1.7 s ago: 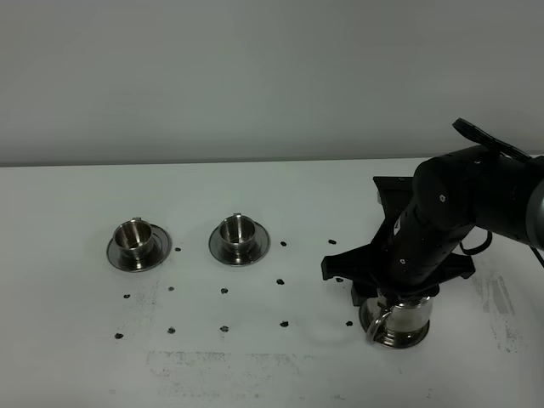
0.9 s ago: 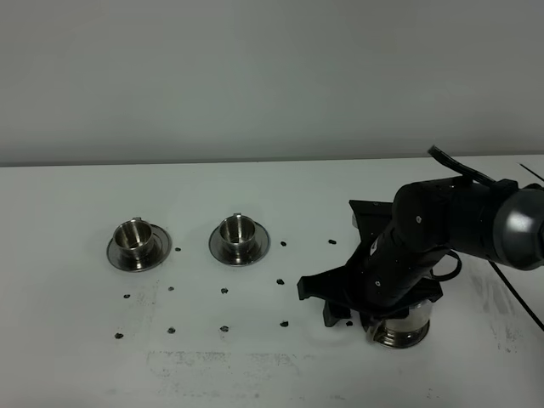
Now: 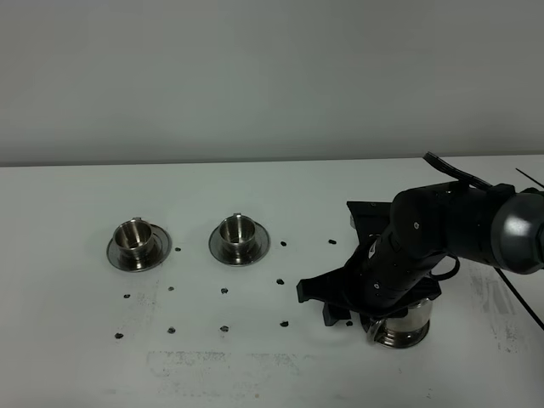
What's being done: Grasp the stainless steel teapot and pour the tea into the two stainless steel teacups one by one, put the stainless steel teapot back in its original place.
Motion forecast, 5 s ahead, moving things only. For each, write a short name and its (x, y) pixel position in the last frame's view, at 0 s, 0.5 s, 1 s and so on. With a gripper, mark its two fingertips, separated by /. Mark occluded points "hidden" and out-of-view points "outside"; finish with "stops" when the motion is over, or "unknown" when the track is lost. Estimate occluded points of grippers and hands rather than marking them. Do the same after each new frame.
black robot gripper: (333, 320)/(371, 324) (344, 325)/(382, 327) (356, 324)/(395, 323) (372, 311)/(411, 309) (391, 308)/(429, 304) (410, 311)/(448, 306) (398, 309)/(438, 304) (395, 323)/(434, 316) (390, 330)/(429, 323) (388, 331)/(425, 325) (393, 333)/(430, 326)

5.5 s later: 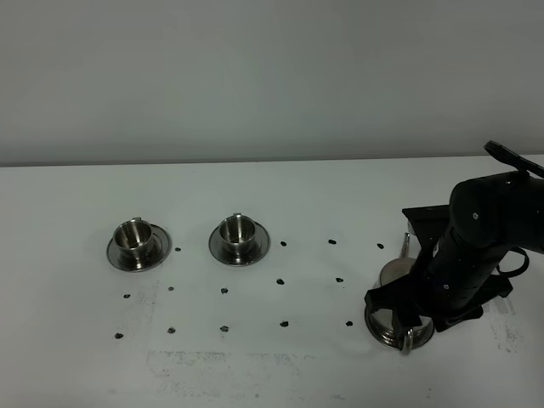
stainless steel teapot: (401, 298) (402, 296) (403, 295) (403, 295) (403, 294) (403, 293) (399, 296) (399, 290) (400, 282) (384, 260) (340, 247)
black robot gripper: (399, 337)/(437, 326) (400, 332)/(438, 321) (404, 334)/(441, 322) (405, 335)/(440, 323) (409, 334)/(432, 326) (414, 334)/(424, 330) (410, 337)/(420, 334) (411, 332)/(421, 329) (413, 326)/(423, 323) (399, 304)/(409, 301) (360, 287)/(370, 283)

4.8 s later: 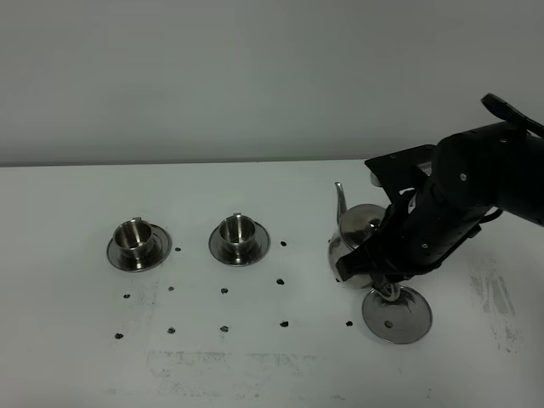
stainless steel teapot: (362, 245) (310, 249) (306, 245) (302, 242) (298, 244) (297, 238) (294, 229) (297, 217) (309, 210) (304, 209) (295, 225)
black robot gripper: (379, 288)/(389, 285) (333, 285)/(342, 280) (329, 278)/(339, 274) (328, 271)/(337, 267) (328, 270)/(337, 265) (327, 260)/(336, 255) (327, 250)/(335, 245) (331, 237)/(339, 232) (343, 228)/(351, 222) (338, 225)/(346, 220) (331, 236)/(337, 230)

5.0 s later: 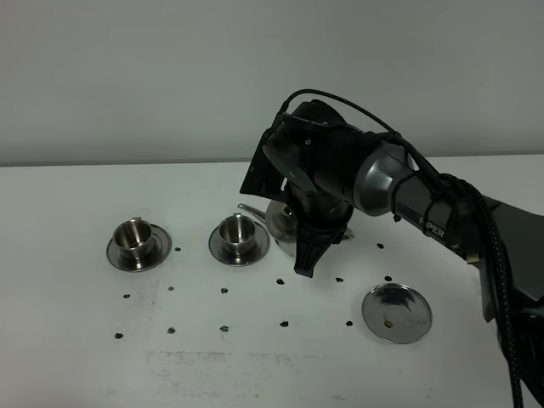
stainless steel teapot: (295, 225) (293, 224) (292, 222) (291, 220) (291, 216) (290, 216) (289, 212) stops
black robot gripper: (331, 236)/(337, 230) (329, 231)/(335, 225) (327, 225)/(332, 219) (326, 219)/(330, 214) (326, 214)/(330, 208) (326, 213)/(329, 207) (324, 207)/(326, 201) (322, 201)/(324, 195) stops

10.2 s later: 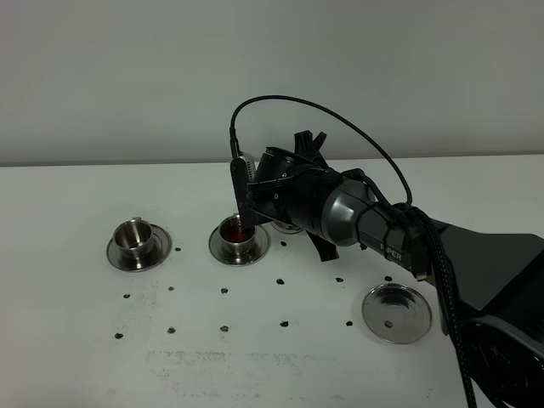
stainless steel teapot: (291, 205) (291, 205) (291, 205) (289, 206) (281, 214) (274, 240) (274, 255) (274, 271) (271, 266) (266, 224) (259, 189)
black robot gripper: (323, 194)/(324, 188) (323, 194)/(324, 188) (323, 194)/(324, 188) (322, 198)/(324, 192) (318, 216)/(322, 210) (311, 255)/(318, 249) (308, 270)/(315, 265) (304, 285)/(312, 280) (302, 281)/(310, 276) (299, 239)/(306, 234) (294, 203)/(302, 198)

